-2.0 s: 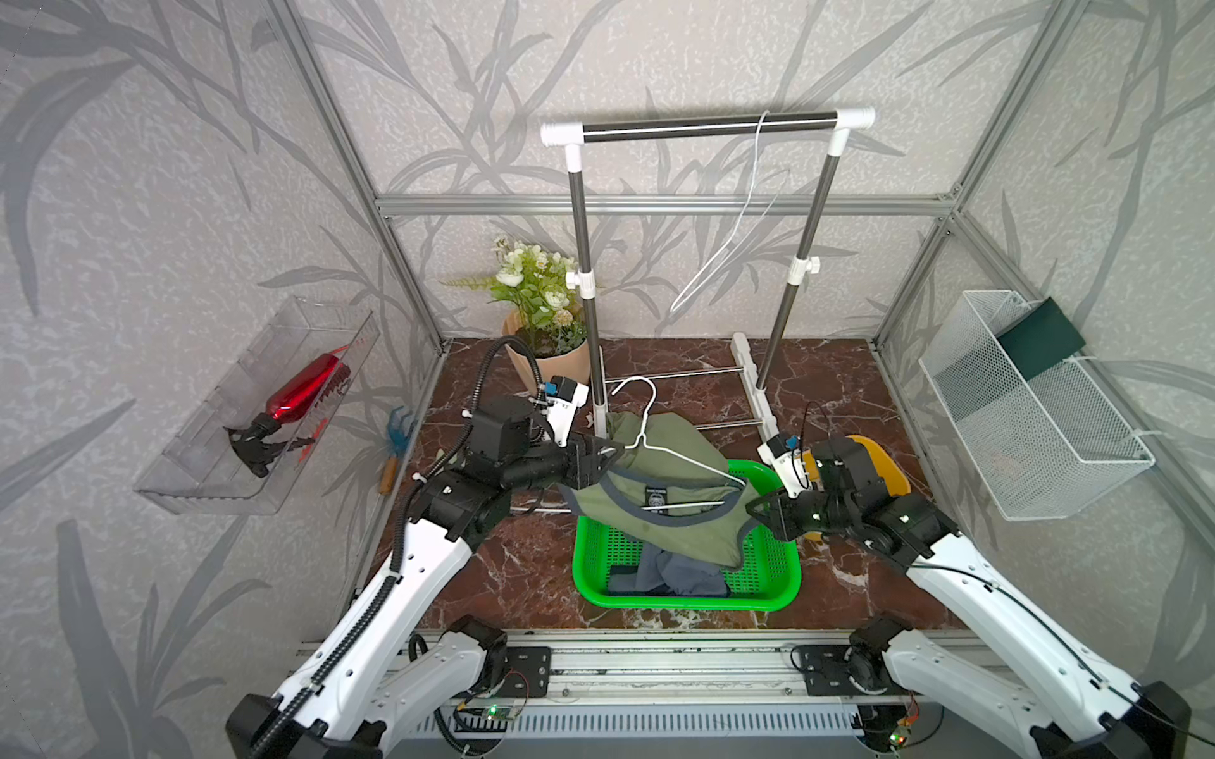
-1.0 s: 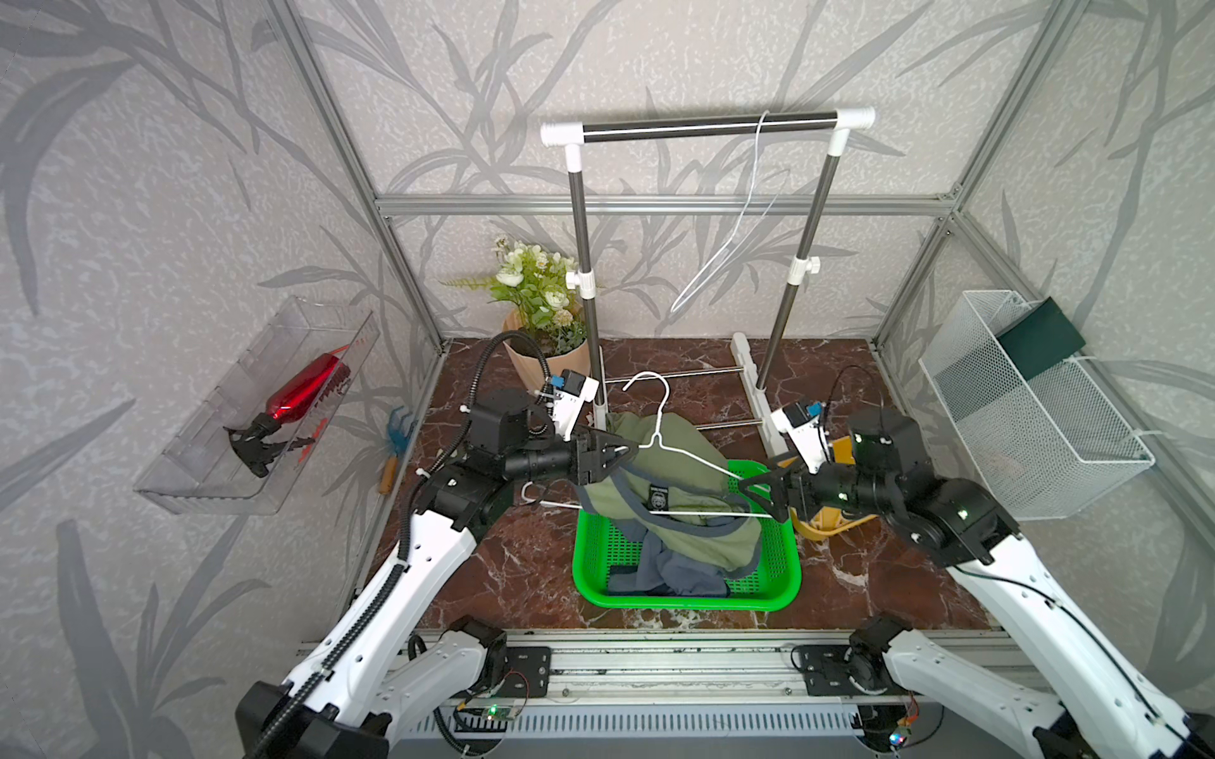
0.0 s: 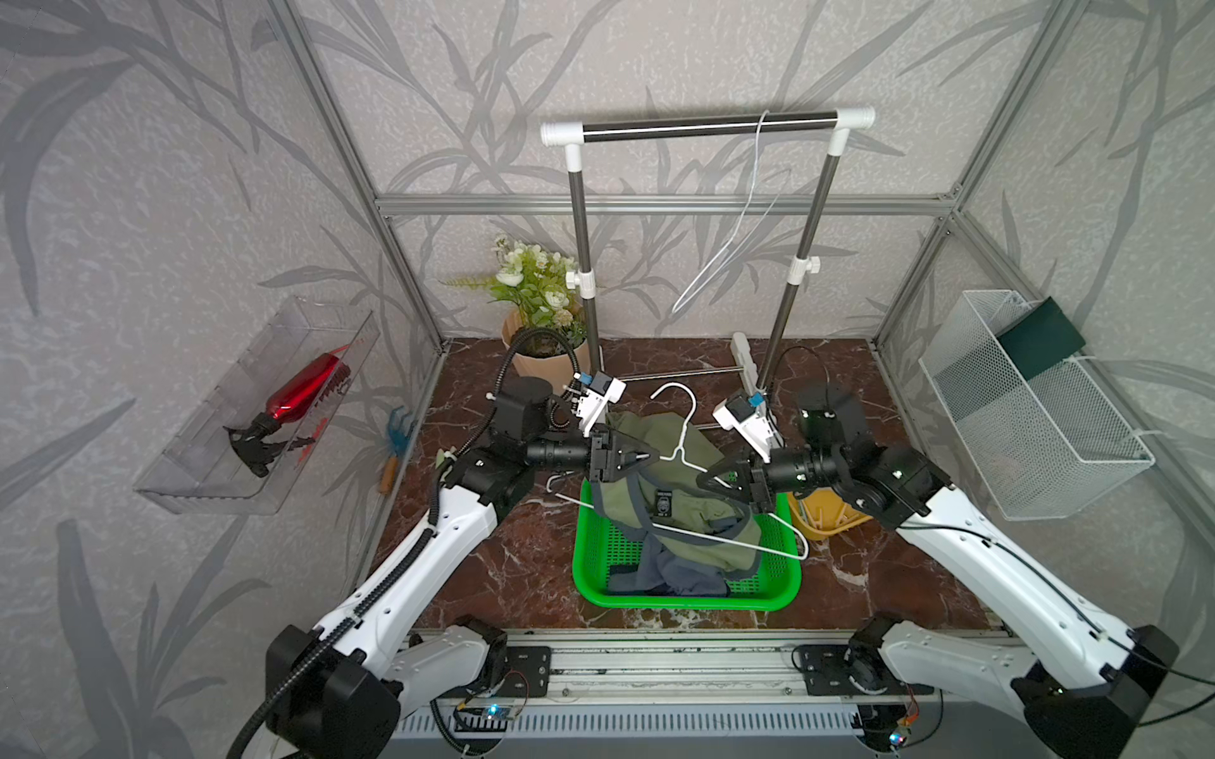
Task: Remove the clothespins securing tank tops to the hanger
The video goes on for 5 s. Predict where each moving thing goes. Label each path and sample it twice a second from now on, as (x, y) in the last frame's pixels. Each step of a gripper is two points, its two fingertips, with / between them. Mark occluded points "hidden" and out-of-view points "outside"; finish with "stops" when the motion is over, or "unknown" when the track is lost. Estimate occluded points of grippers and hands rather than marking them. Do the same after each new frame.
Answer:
white wire hanger: (680, 490) (686, 496) (706, 495) (720, 497) (757, 484) (789, 363) (812, 285) (820, 246) (839, 214) (823, 220) (807, 222)
robot's left gripper: (647, 446)/(656, 453) (651, 452)/(661, 460) (642, 446)/(657, 454) (631, 447)/(650, 455) (596, 439)/(623, 444) (573, 450)/(604, 451) (575, 464)/(604, 464) (579, 467)/(607, 466) stops
robot's right gripper: (697, 484)/(697, 483) (708, 489)/(709, 488) (724, 491)/(724, 490) (735, 490)/(737, 489) (765, 475)/(766, 474) (809, 364)/(812, 363) (815, 253)/(818, 252) (813, 240)/(817, 239) (835, 202)/(839, 201) (810, 210)/(814, 209) (778, 228)/(800, 224)

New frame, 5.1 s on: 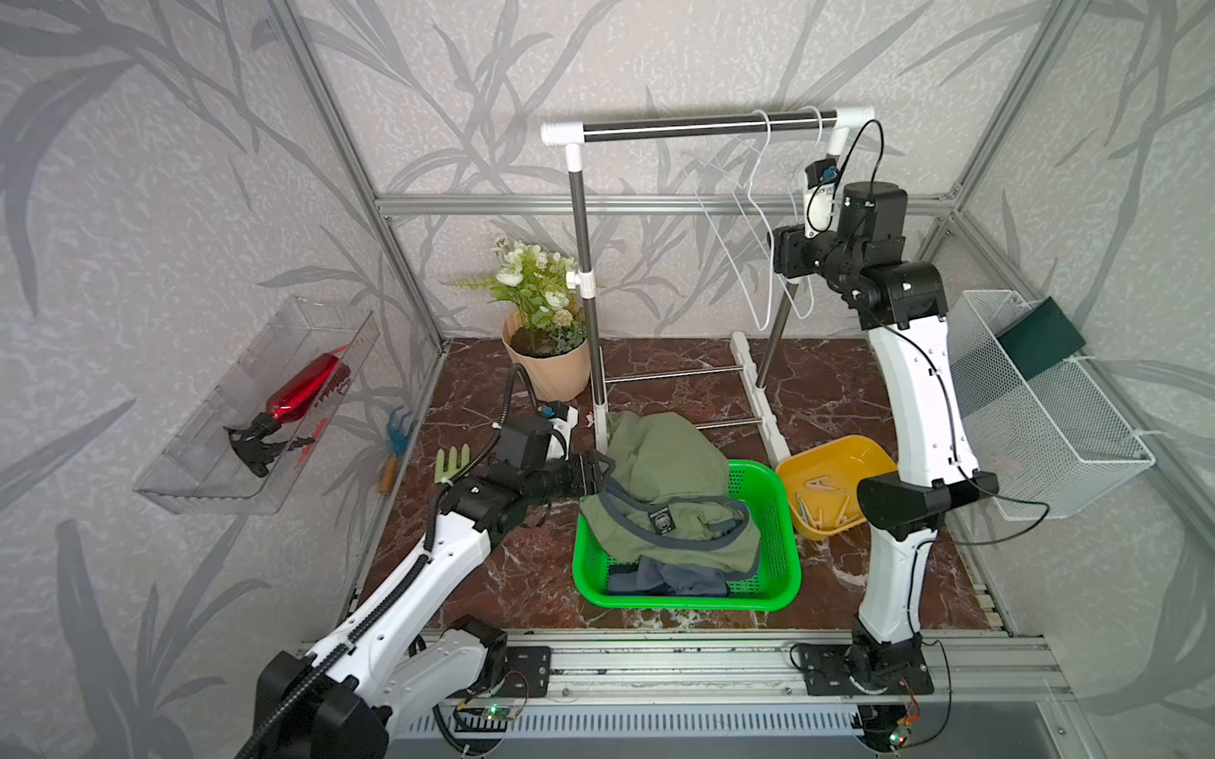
olive green tank top: (668, 497) (668, 497) (668, 497) (668, 497) (668, 497) (672, 501) (677, 506) (685, 524) stops
white wire hanger: (805, 222) (812, 224) (782, 224) (789, 225) (784, 224) (773, 222) (787, 224) (783, 224) (790, 226) stops
robot's left gripper: (586, 466)/(614, 464) (580, 462)/(609, 460) (549, 453)/(584, 450) (588, 447)/(621, 443) (611, 450)/(646, 445) (635, 452)/(637, 452) (683, 455)/(684, 456) (706, 521)/(707, 522) (714, 516)/(716, 517) (652, 495)/(653, 495) (653, 538)/(654, 538)
robot's right gripper: (769, 235)/(807, 227) (834, 280)/(907, 271) (856, 416)/(926, 414) (741, 494)/(774, 482) (711, 534)/(742, 515) (712, 543)/(743, 526) (707, 544)/(739, 528) (725, 518)/(761, 501) (726, 516)/(764, 500) (725, 516)/(763, 498) (700, 511)/(740, 493)

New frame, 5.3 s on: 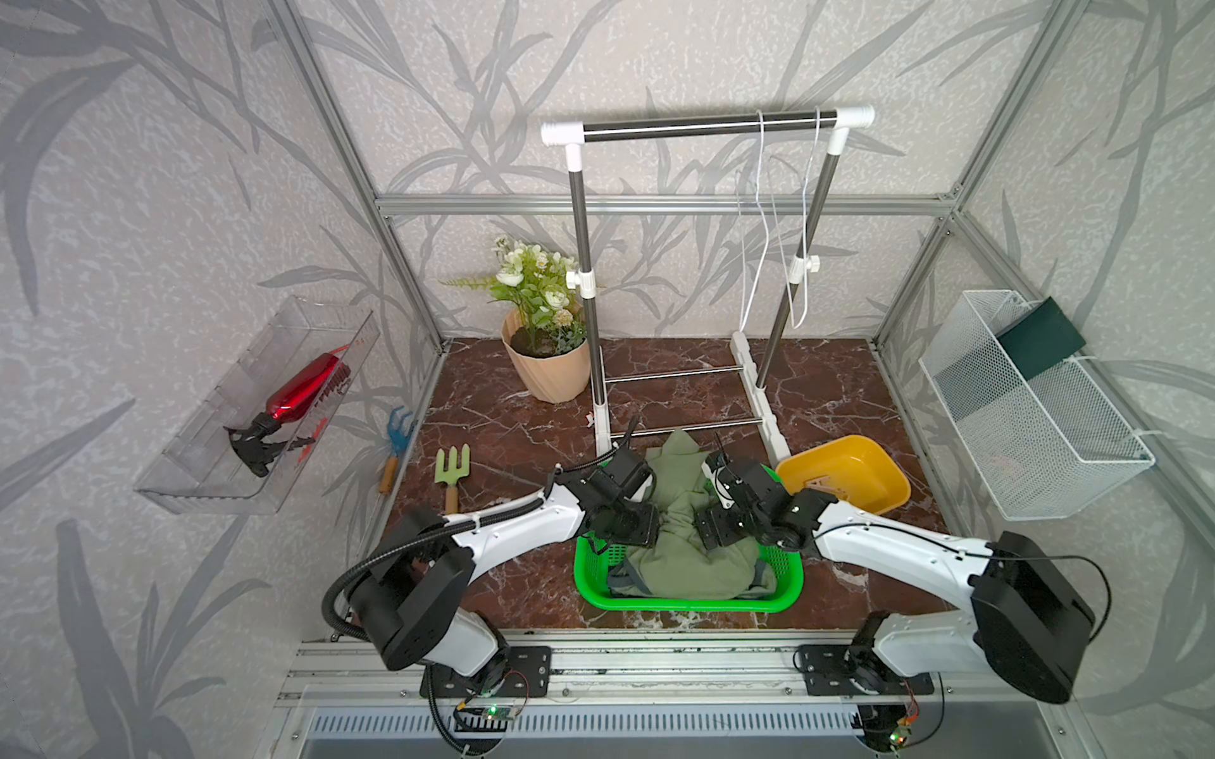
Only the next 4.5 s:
robot's left gripper: (638, 534)/(660, 536) (629, 447)/(674, 454) (667, 457)/(692, 461) (686, 462)/(687, 462) (679, 529)/(681, 530) (652, 501)/(697, 519) (549, 432)/(604, 435) (473, 458)/(523, 451) (476, 453)/(523, 447) (482, 447)/(528, 443)
robot's right gripper: (694, 524)/(731, 507) (700, 526)/(737, 509) (717, 511)/(755, 494) (727, 510)/(767, 493) (730, 510)/(771, 494) (747, 510)/(794, 493) (818, 460)/(874, 465) (804, 467)/(851, 471) (780, 446)/(823, 441) (779, 451)/(823, 443)

